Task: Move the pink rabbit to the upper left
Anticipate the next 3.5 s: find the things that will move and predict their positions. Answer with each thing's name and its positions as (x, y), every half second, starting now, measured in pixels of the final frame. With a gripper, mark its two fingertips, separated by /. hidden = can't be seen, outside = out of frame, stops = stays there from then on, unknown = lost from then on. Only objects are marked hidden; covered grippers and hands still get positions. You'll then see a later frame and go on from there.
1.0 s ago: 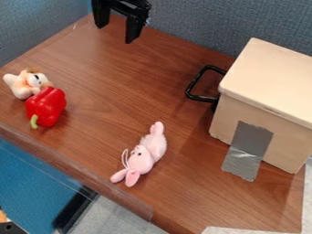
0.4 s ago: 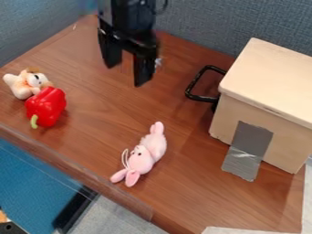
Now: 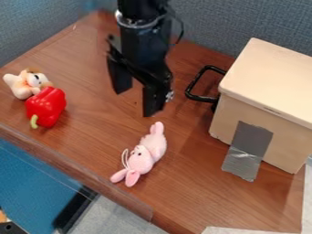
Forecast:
pink plush rabbit: (143, 155) (144, 156) (145, 157) (140, 134) (135, 55) (120, 37) (109, 49) (104, 62)
black robot gripper: (121, 92)/(149, 115) (129, 127)/(153, 145) (137, 162)/(156, 175) (135, 136)/(153, 147) (131, 56)/(148, 65) (117, 36)/(132, 44) (105, 48)/(119, 55) (96, 58)/(117, 67)

